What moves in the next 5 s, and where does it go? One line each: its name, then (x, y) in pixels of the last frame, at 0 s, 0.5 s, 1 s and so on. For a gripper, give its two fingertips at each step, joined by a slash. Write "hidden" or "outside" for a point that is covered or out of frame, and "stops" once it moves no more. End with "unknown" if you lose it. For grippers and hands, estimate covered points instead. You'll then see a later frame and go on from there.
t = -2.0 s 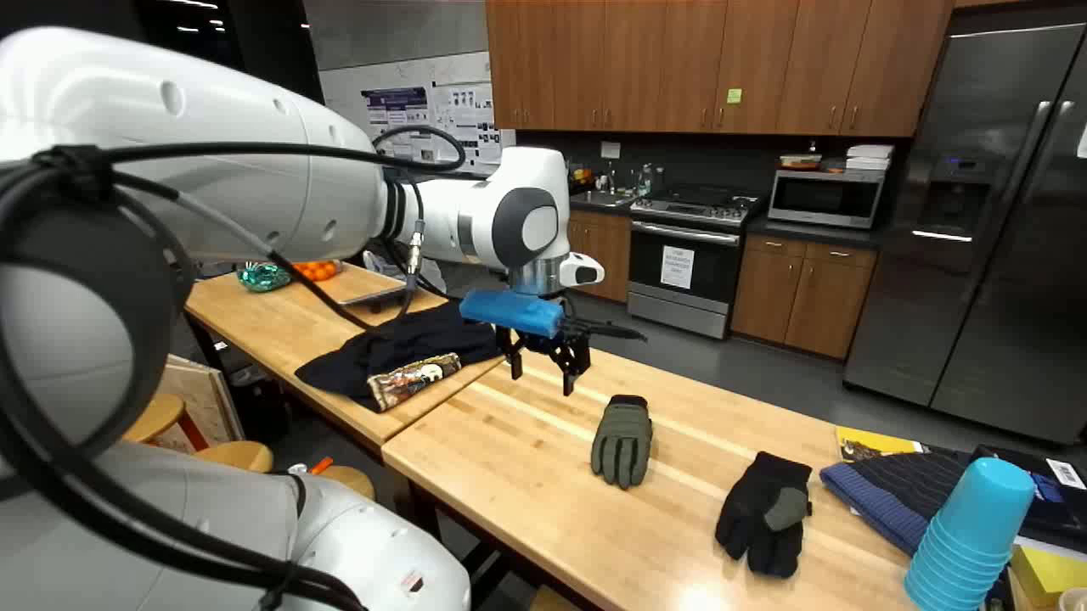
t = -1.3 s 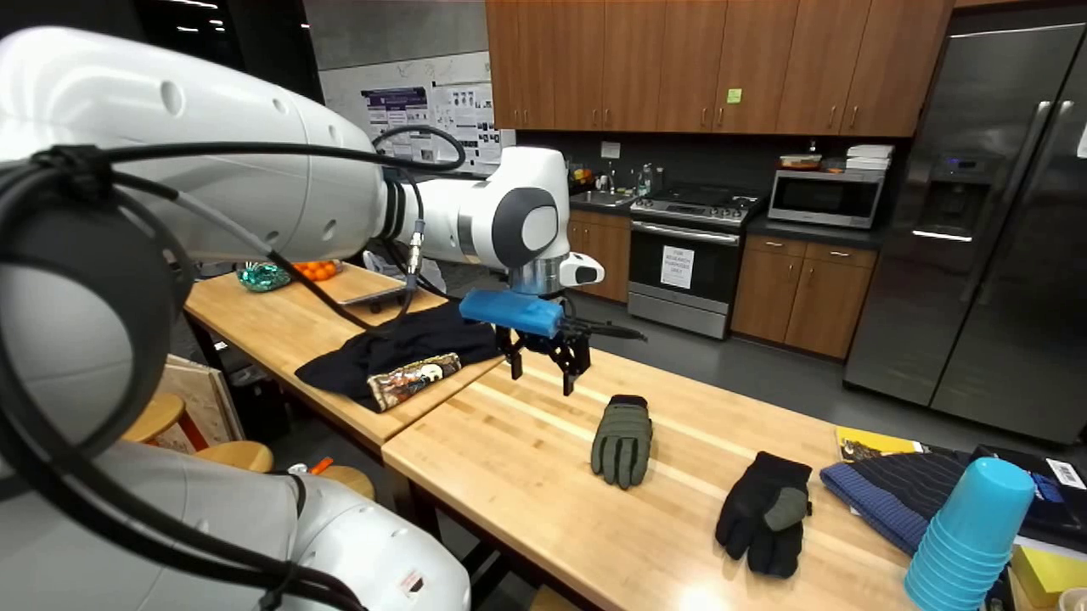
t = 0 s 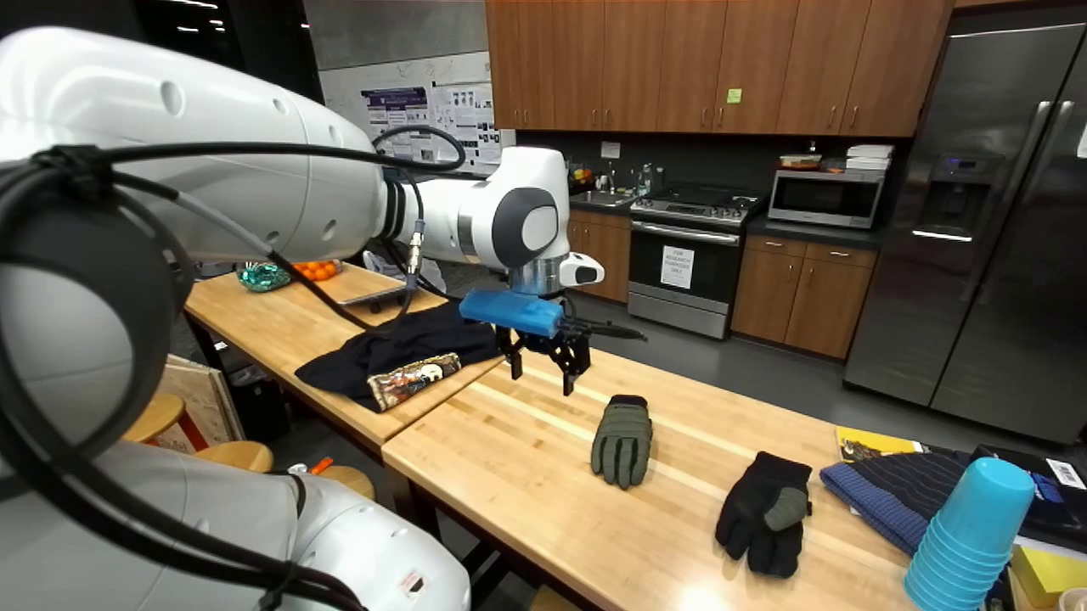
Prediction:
gripper: (568, 395)/(521, 380) (580, 403)/(532, 387) (619, 417)/(569, 399) (645, 410)/(591, 398) (684, 418)/(629, 403) (691, 427)/(635, 410) (694, 429)/(638, 411) (729, 458)/(670, 433) (761, 474)/(699, 452) (760, 485)/(700, 465) (757, 473)/(701, 457)

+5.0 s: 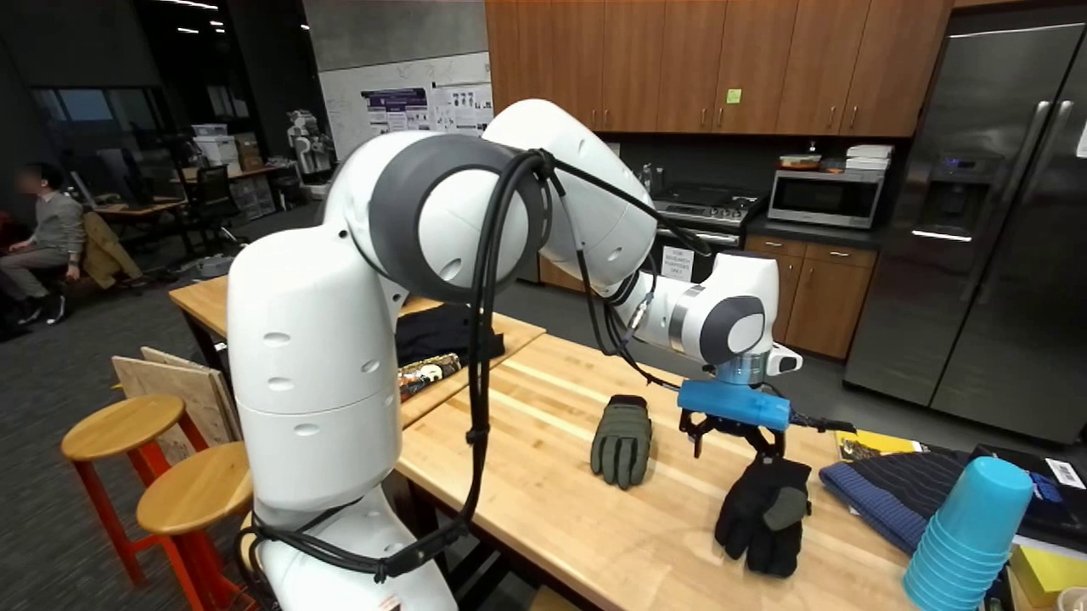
gripper: (757, 473)/(701, 457) (757, 467)/(700, 452) (757, 467)/(700, 452) (757, 467)/(700, 452) (755, 470)/(700, 453) (753, 487)/(699, 466) (763, 495)/(707, 483) (786, 502)/(725, 492) (808, 527)/(744, 509) stops

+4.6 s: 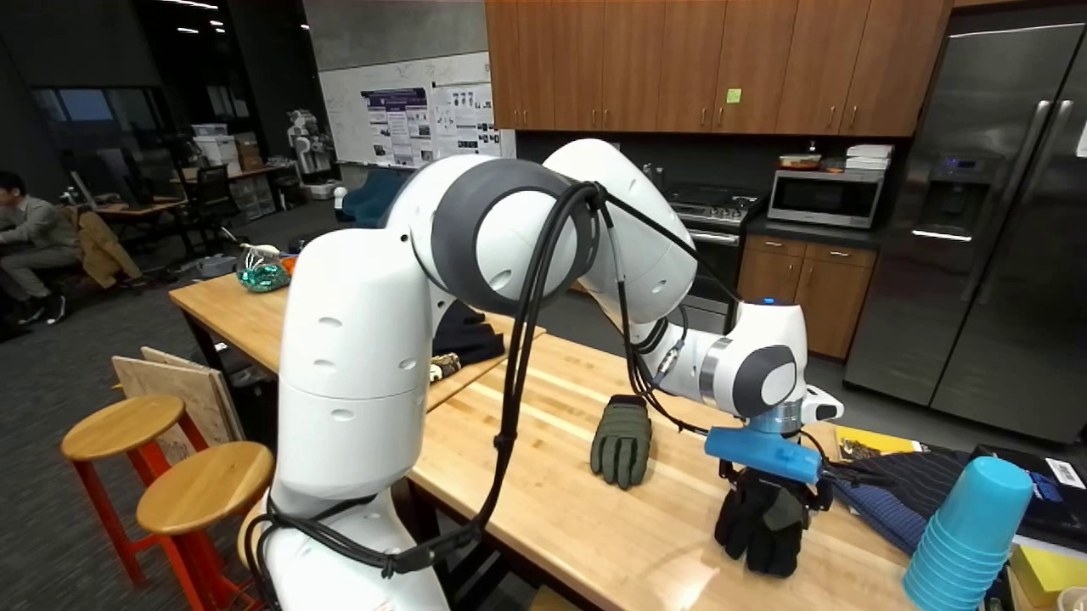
black glove: (764, 513) (765, 514) (766, 515) (764, 509) (763, 480) (768, 433) (764, 398) (752, 375) (746, 378) (777, 386) (741, 401)
gripper: (806, 526)/(745, 505) (807, 535)/(748, 513) (795, 536)/(765, 525) (779, 524)/(775, 522) (778, 475)/(774, 474) (784, 424)/(780, 424) (783, 378)/(779, 379) (758, 356)/(754, 357) (758, 359)/(754, 360) (782, 362)/(779, 362) (771, 384)/(767, 384)

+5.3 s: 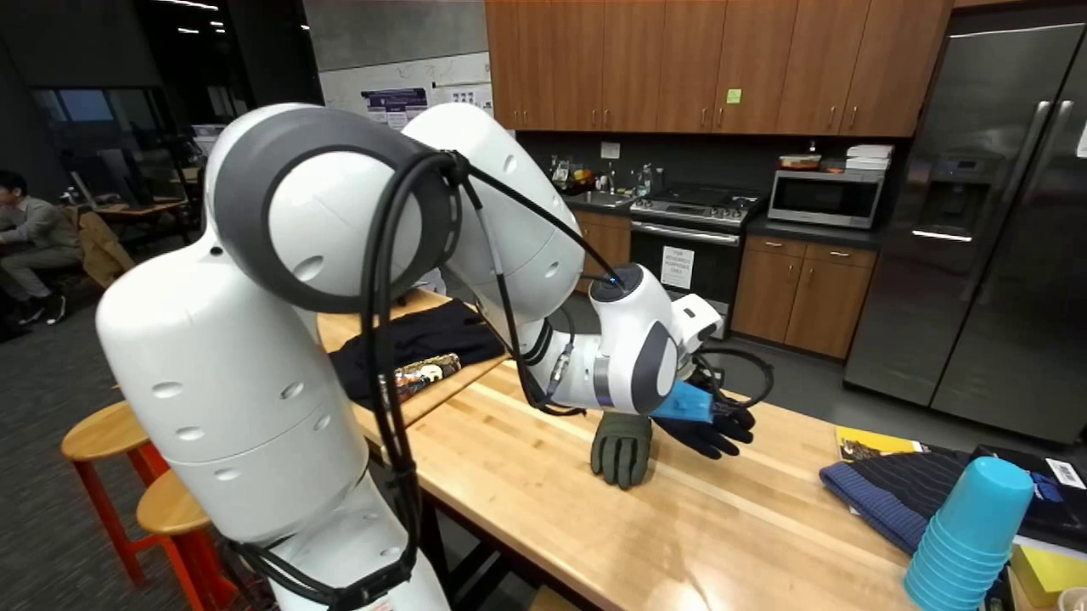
black glove: (691, 414) (667, 403) (667, 391) (665, 374) (662, 371) (663, 363) (658, 341) (653, 347) (665, 401) (671, 429) (671, 429)
gripper: (699, 397)/(696, 397) (664, 387)/(661, 387) (694, 369)/(690, 369) (680, 352)/(676, 352) (678, 349)/(674, 349) (679, 341)/(675, 341) (668, 316)/(665, 316) (665, 311)/(655, 312) stops

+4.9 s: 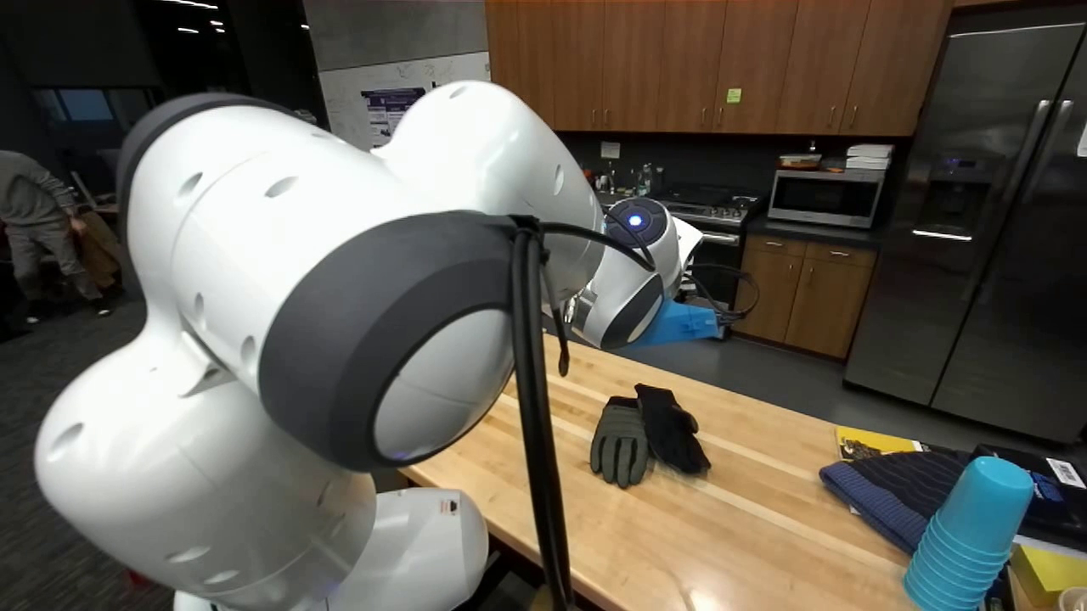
gripper: (668, 310)/(652, 313) (674, 298)/(636, 296) (665, 303)/(623, 288) (666, 338)/(624, 322) (664, 340)/(621, 326) (672, 351)/(631, 332) (665, 363)/(629, 337) (653, 353)/(619, 328) (655, 351)/(622, 323) (671, 347)/(645, 313) (665, 360)/(643, 324)

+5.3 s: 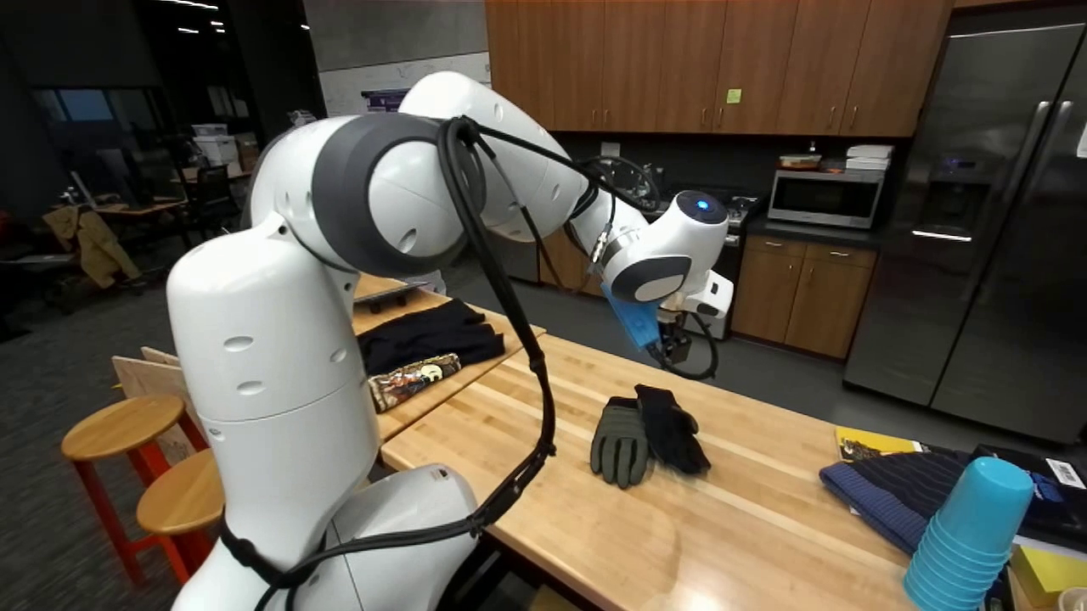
gripper: (664, 362)/(642, 327) (667, 381)/(647, 348) (691, 391)/(669, 362) (694, 388)/(672, 359) (691, 384)/(662, 361) (683, 382)/(652, 361) (669, 387)/(635, 369) (668, 388)/(631, 374) (667, 378)/(631, 365) (661, 381)/(626, 368) (667, 391)/(631, 380)

